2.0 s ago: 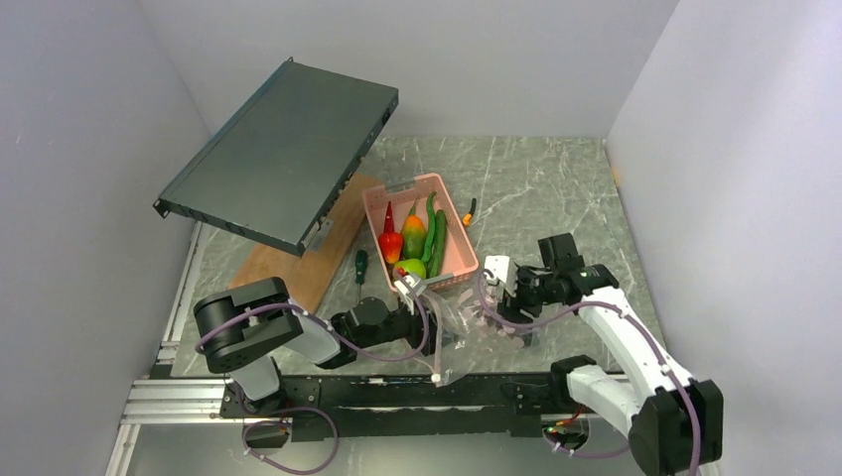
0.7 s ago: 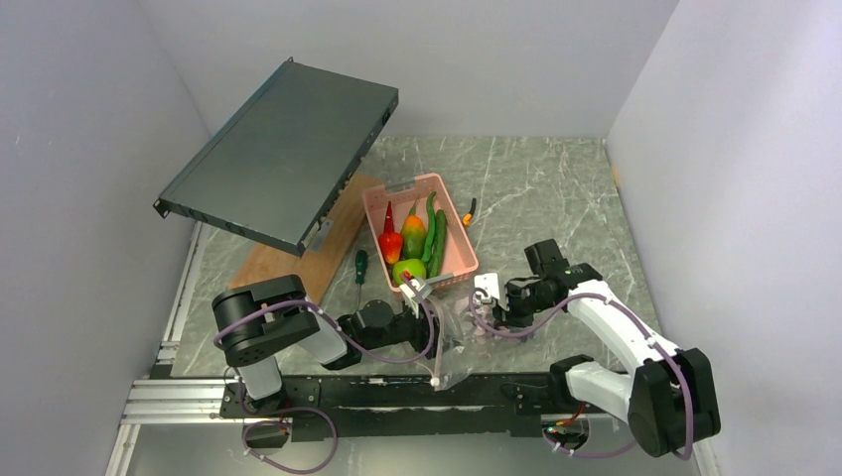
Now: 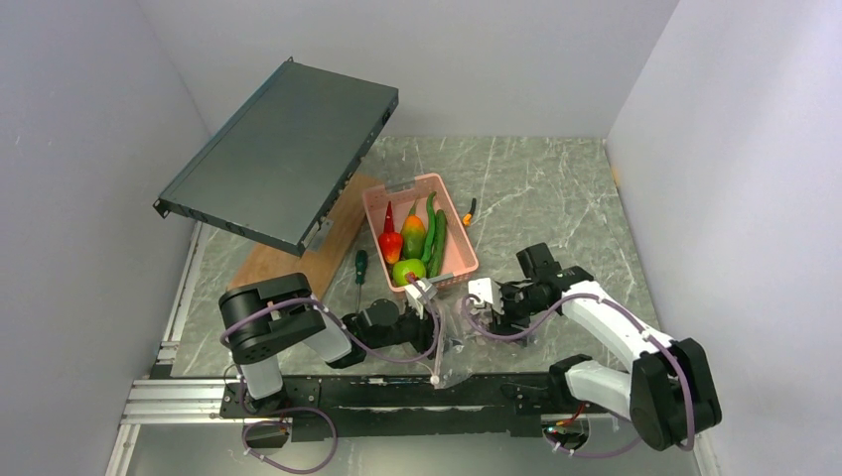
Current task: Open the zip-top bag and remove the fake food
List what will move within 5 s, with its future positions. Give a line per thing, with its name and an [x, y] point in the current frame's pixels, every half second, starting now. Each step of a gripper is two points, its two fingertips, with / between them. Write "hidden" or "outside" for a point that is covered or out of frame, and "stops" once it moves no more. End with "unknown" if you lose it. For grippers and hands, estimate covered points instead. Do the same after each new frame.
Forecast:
dark fake grape bunch: [508, 333] [504, 335] [500, 338] [500, 338] [499, 338] [497, 338] [494, 337] [489, 337] [483, 337] [477, 336] [460, 334]
robot's left gripper: [447, 328]/[460, 343] [450, 330]/[462, 346] [451, 333]/[461, 346] [457, 332]/[466, 344] [457, 335]/[468, 347] [464, 337]/[475, 346] [452, 341]/[466, 353] [455, 346]/[467, 356] [462, 349]/[468, 353] [455, 349]/[455, 349] [436, 339]/[436, 339]
robot's right gripper: [494, 336]/[491, 311] [488, 334]/[486, 325] [487, 341]/[485, 333] [487, 341]/[485, 333] [487, 341]/[485, 333] [489, 341]/[486, 334] [488, 341]/[486, 333] [488, 341]/[486, 333] [488, 341]/[486, 333] [486, 340]/[484, 331] [487, 338]/[484, 324]

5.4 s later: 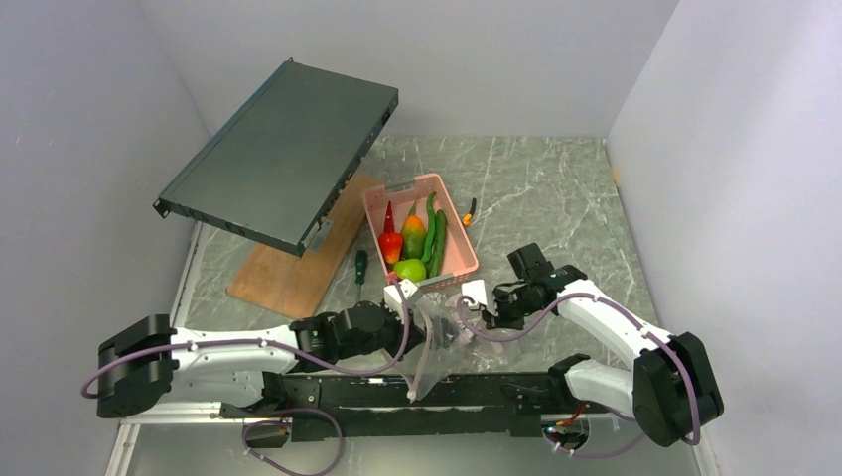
clear zip-top bag: [457, 339] [453, 334] [454, 338] [458, 330] [461, 325] [466, 322] [467, 321] [469, 319] [477, 315] [482, 313] [484, 312]
dark fake grape bunch: [445, 331] [423, 327] [438, 330] [433, 323] [419, 320] [406, 317] [392, 294] [394, 262] [406, 237] [421, 219] [432, 220]
robot's left gripper: [426, 336]/[426, 336] [414, 331]/[414, 331] [431, 332]/[431, 332] [430, 322]/[430, 322] [408, 322]/[408, 322] [394, 320]/[394, 320] [382, 288]/[382, 288] [385, 253]/[385, 253] [401, 228]/[401, 228] [419, 211]/[419, 211] [430, 211]/[430, 211]
robot's right gripper: [487, 327]/[487, 326] [489, 318]/[489, 318] [489, 324]/[489, 324] [491, 315]/[491, 315] [498, 308]/[498, 308] [505, 302]/[505, 302] [509, 303]/[509, 303] [514, 301]/[514, 301] [522, 296]/[522, 296] [528, 293]/[528, 293] [529, 293]/[529, 293]

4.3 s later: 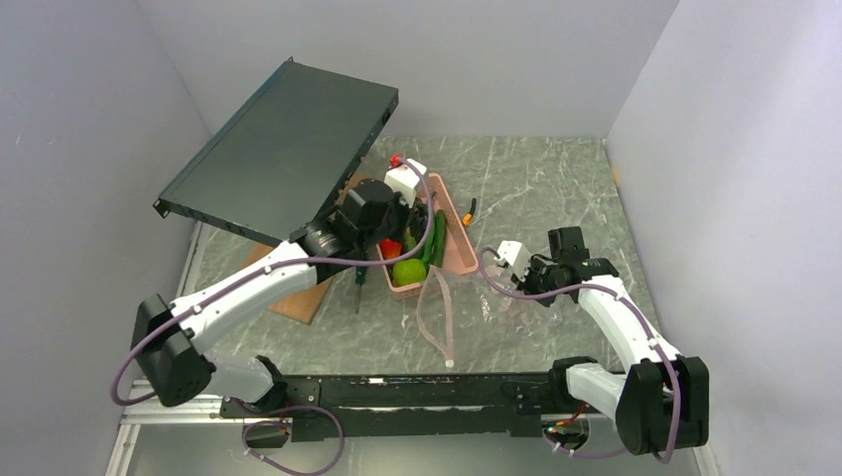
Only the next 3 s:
clear zip-top bag: [482, 313] [483, 312] [485, 311] [487, 310] [503, 296] [529, 257] [545, 227]
dark fake grape bunch: [417, 218] [428, 220] [437, 222] stops
robot's left gripper: [412, 214]/[412, 214] [428, 210]/[428, 210] [417, 206]/[440, 219] [399, 200]/[433, 220] [405, 236]/[423, 272] [404, 255]/[415, 296] [399, 251]/[411, 293]
robot's right gripper: [526, 294]/[526, 294] [529, 293]/[529, 293] [530, 292]/[530, 292] [532, 292]/[532, 292] [538, 285]/[538, 285] [587, 244]/[587, 244] [578, 233]/[611, 219]

